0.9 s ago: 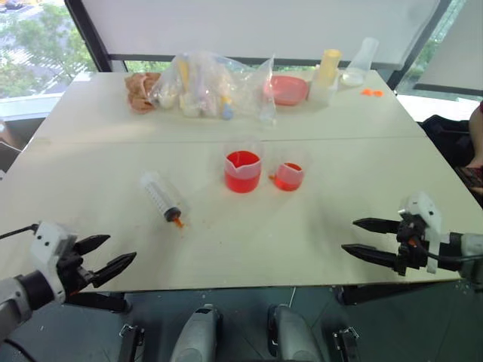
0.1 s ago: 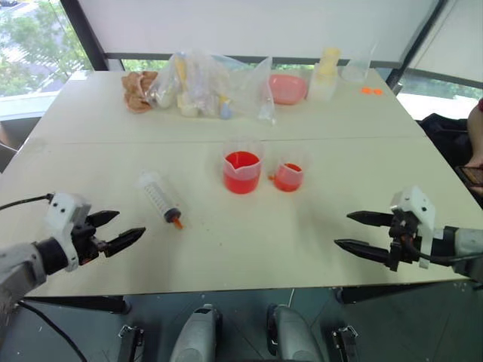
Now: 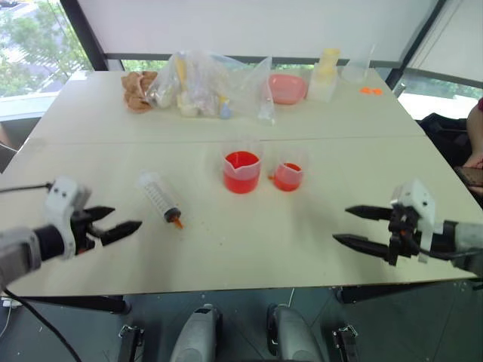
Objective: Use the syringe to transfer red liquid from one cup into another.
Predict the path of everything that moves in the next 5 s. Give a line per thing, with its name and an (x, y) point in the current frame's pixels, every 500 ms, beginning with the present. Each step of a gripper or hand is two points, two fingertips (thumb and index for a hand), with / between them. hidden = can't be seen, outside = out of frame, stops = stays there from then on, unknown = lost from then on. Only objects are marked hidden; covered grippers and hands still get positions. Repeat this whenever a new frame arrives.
clear syringe with orange tip: (161, 198) (161, 198) (161, 198) (198, 126) (241, 36) (264, 91) (259, 71) (248, 113) (247, 128) (249, 132) (253, 125)
left gripper: (115, 209)/(142, 222) (145, 199)/(148, 209) (174, 189)/(153, 195) (205, 111)/(201, 117) (245, 15)/(257, 18) (256, 83)/(277, 94) (251, 62)/(273, 73) (244, 101)/(262, 113) (243, 117)/(260, 131) (243, 123)/(260, 138) (245, 120)/(262, 135)
right gripper: (345, 210)/(332, 235) (319, 198)/(310, 232) (293, 187)/(288, 229) (332, 130)/(313, 169) (381, 58)/(346, 93) (354, 34)/(317, 72) (344, 37)/(309, 74) (320, 46)/(289, 83) (292, 63)/(273, 90) (265, 85)/(263, 96) (267, 79)/(268, 87)
human hand: (475, 166)/(462, 167) (467, 167)/(457, 167) (459, 169)/(452, 166) outside outside outside outside (463, 156)/(448, 155) (468, 158)/(448, 155) stops

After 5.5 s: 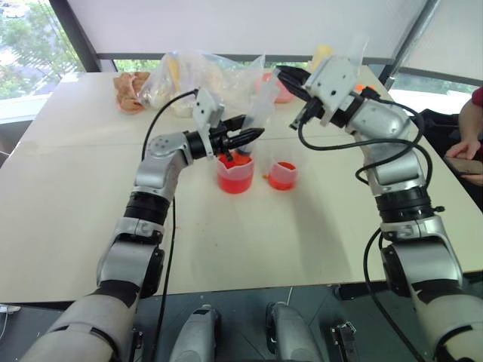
clear syringe with orange tip: (258, 115) (244, 97) (288, 65) (311, 95) (313, 117) (314, 121) (307, 115) (274, 59) (217, 39) (171, 176) (175, 183)
left gripper: (248, 115)/(265, 130) (235, 96)/(253, 107) (278, 60)/(301, 71) (302, 90)/(323, 104) (306, 113)/(324, 128) (307, 116)/(325, 132) (302, 105)/(319, 119) (273, 47)/(286, 53) (218, 22)/(228, 29) (179, 166)/(168, 176) (188, 176)/(168, 188)
right gripper: (276, 66)/(277, 74) (354, 60)/(330, 80) (386, 74)/(357, 95) (376, 49)/(348, 75) (358, 43)/(338, 72) (336, 67)/(336, 80) (335, 80)/(331, 92) (364, 81)/(346, 103) (345, 97)/(325, 131) (252, 182)/(251, 219) (250, 191)/(249, 227)
human hand: (467, 158)/(445, 155) outside outside outside outside outside outside outside outside (475, 164)/(460, 161) (475, 166)/(462, 162)

